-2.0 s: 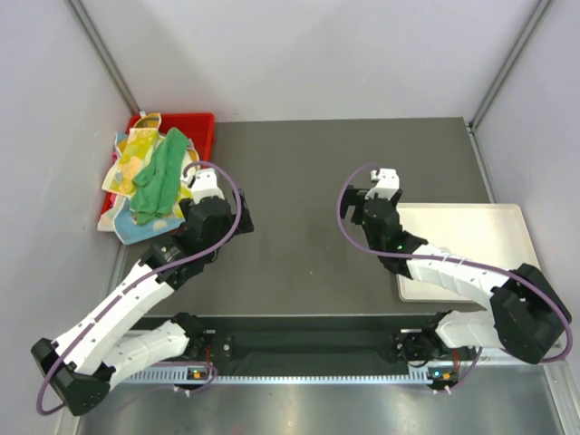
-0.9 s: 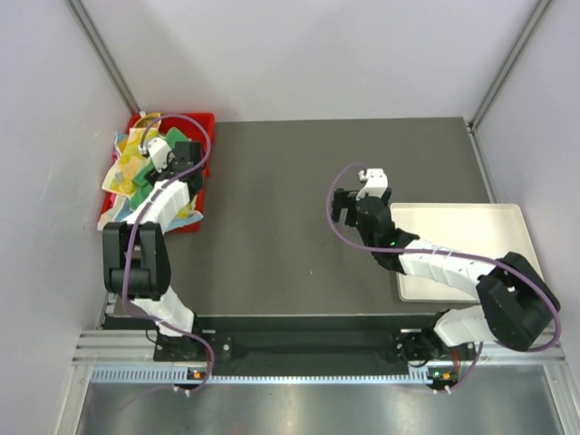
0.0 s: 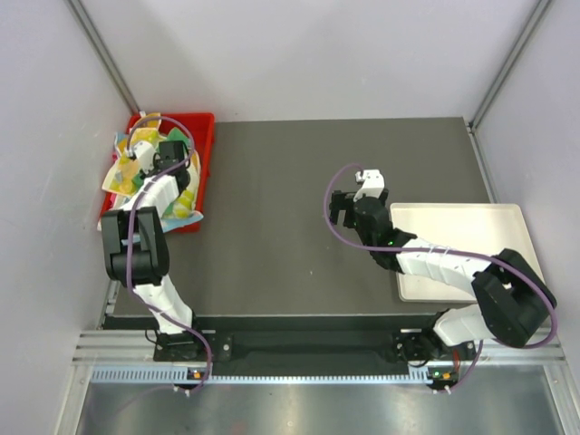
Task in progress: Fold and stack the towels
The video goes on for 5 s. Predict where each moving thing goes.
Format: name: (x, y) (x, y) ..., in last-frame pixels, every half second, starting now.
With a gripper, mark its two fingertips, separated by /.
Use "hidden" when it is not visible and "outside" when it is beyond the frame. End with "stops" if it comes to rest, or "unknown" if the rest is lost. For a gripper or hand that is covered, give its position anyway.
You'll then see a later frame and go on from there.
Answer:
green towel: (159, 178) (163, 181) (217, 201) (297, 260) (303, 265) (304, 266) (304, 266) (304, 266) (303, 264) (302, 262) (301, 259)
robot's left gripper: (160, 189)/(160, 189) (198, 176)/(198, 176) (278, 221)/(278, 221) (330, 294)/(330, 294) (260, 245)/(277, 238) (247, 240)/(262, 235) (250, 240)/(263, 236) (253, 246)/(255, 246) (242, 244)/(242, 244) (234, 254)/(234, 254) (244, 243)/(244, 243)
robot's right gripper: (331, 204)/(362, 202) (331, 204)/(361, 202) (331, 194)/(363, 193) (324, 192)/(356, 189) (290, 205)/(314, 195) (276, 219)/(293, 209) (267, 225)/(282, 215) (268, 228)/(281, 219) (280, 222)/(283, 220) (317, 211)/(320, 211) (326, 206)/(337, 206)

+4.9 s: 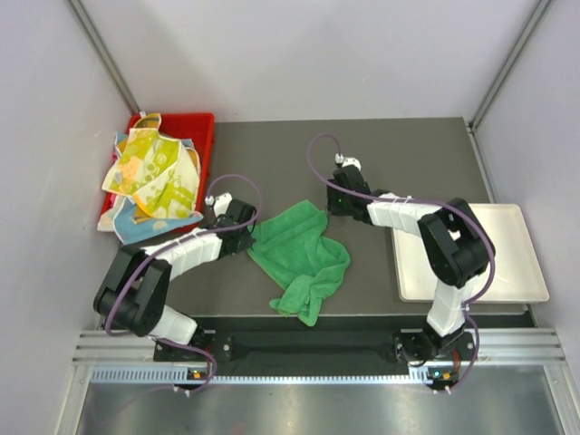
green towel: (301, 259) (300, 259) (300, 259) (300, 259) (300, 259) (300, 255) (297, 224) (281, 194) (287, 195) (292, 195) (295, 189)
robot's left gripper: (245, 243)/(245, 243) (232, 252)/(234, 250) (222, 247)/(238, 238) (225, 245)/(238, 237) (234, 236)/(237, 234) (240, 228)/(240, 228) (241, 180)/(241, 180) (227, 152)/(227, 152) (201, 138)/(201, 138) (206, 127)/(206, 127) (238, 118)/(238, 118)
robot's right gripper: (328, 207)/(338, 207) (311, 194)/(323, 192) (305, 202)/(319, 198) (302, 204)/(316, 199) (307, 203)/(311, 201) (310, 200)/(310, 200) (325, 152)/(325, 152) (346, 138)/(346, 138) (370, 118)/(370, 118) (374, 111)/(374, 111) (350, 109)/(350, 109)

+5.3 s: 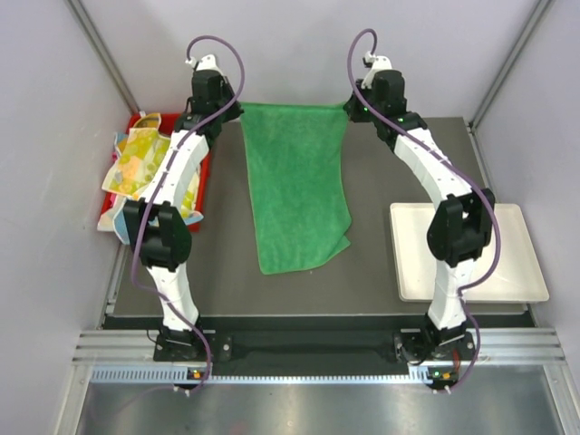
green towel: (296, 186) (297, 184) (301, 187) (303, 193) (306, 199) (305, 202) (303, 200) (304, 202) (304, 207) (304, 216) (304, 226)
robot's left gripper: (237, 105)/(237, 105) (236, 108)/(236, 108) (239, 122)/(239, 122) (224, 150)/(224, 150) (203, 140)/(203, 140) (231, 116)/(231, 116) (246, 115)/(246, 115) (254, 125)/(254, 125) (255, 139)/(255, 139) (252, 149)/(252, 149) (257, 179)/(257, 179)
robot's right gripper: (346, 107)/(346, 107) (345, 102)/(345, 102) (365, 113)/(365, 113) (379, 139)/(379, 139) (405, 125)/(405, 125) (365, 115)/(365, 115) (353, 109)/(353, 109) (353, 116)/(353, 116) (355, 143)/(355, 143) (355, 151)/(355, 151) (352, 181)/(352, 181)

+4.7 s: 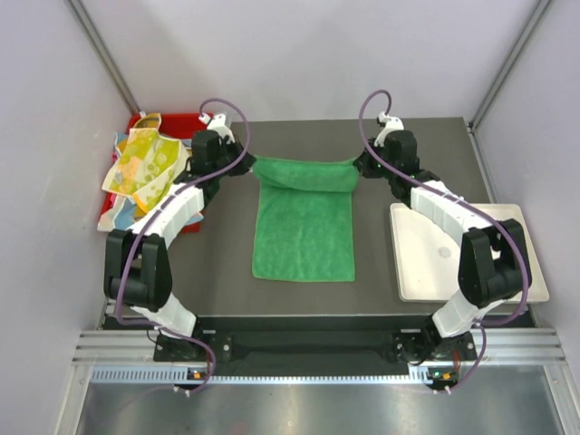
green towel: (304, 220) (304, 229) (304, 233) stops
robot's left gripper: (255, 159)/(255, 159) (257, 188)/(257, 188) (254, 198)/(254, 198) (254, 208)/(254, 208) (255, 224)/(255, 224) (253, 221)/(253, 221) (254, 237)/(254, 237) (255, 244)/(255, 244) (251, 245)/(251, 245) (254, 251)/(254, 251) (252, 258)/(253, 258)
robot's right gripper: (354, 163)/(354, 163) (351, 187)/(351, 187) (350, 200)/(350, 200) (353, 209)/(353, 209) (353, 223)/(353, 223) (354, 221)/(354, 221) (354, 234)/(354, 234) (352, 242)/(352, 242) (351, 245)/(351, 245) (349, 252)/(352, 252) (353, 255)/(359, 256)

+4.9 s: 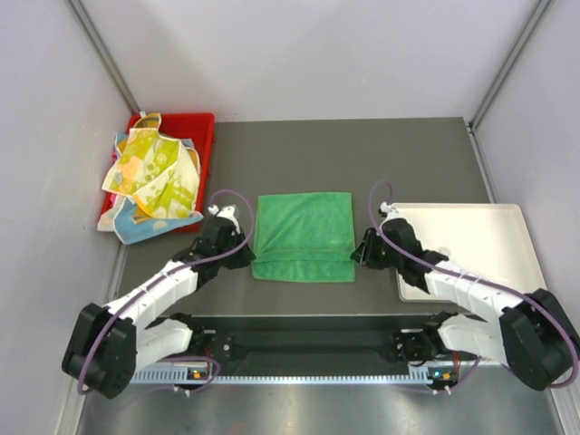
robot's left gripper: (253, 257)/(254, 257) (256, 243)/(259, 243) (259, 264)/(267, 263) (256, 267)/(265, 266) (251, 269)/(260, 268) (252, 270)/(257, 269) (253, 267)/(254, 267) (253, 266)/(253, 266) (254, 262)/(254, 262) stops

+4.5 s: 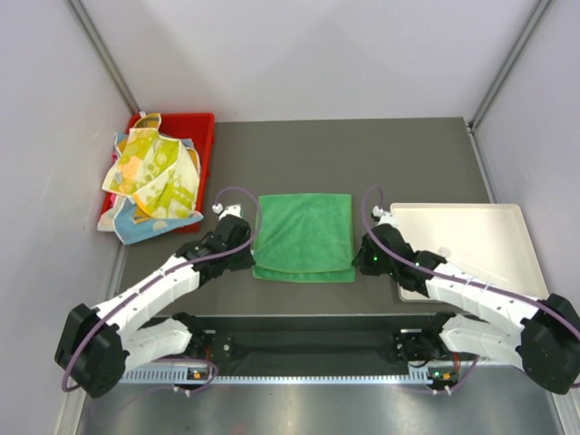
robot's left gripper: (252, 260)/(252, 260) (251, 261)/(251, 261) (248, 271)/(248, 271) (246, 254)/(257, 252) (249, 209)/(255, 207) (263, 197)/(267, 196) (258, 199)/(263, 198) (258, 201)/(263, 200) (260, 202)/(262, 201) (262, 201)/(262, 201) (260, 193)/(260, 193)
robot's right gripper: (353, 262)/(353, 262) (355, 265)/(355, 265) (356, 272)/(357, 272) (352, 250)/(359, 250) (352, 204)/(359, 204) (347, 218)/(354, 218) (340, 227)/(345, 227) (341, 232)/(346, 233) (340, 235)/(345, 235) (341, 239)/(345, 239) (342, 240)/(345, 240)

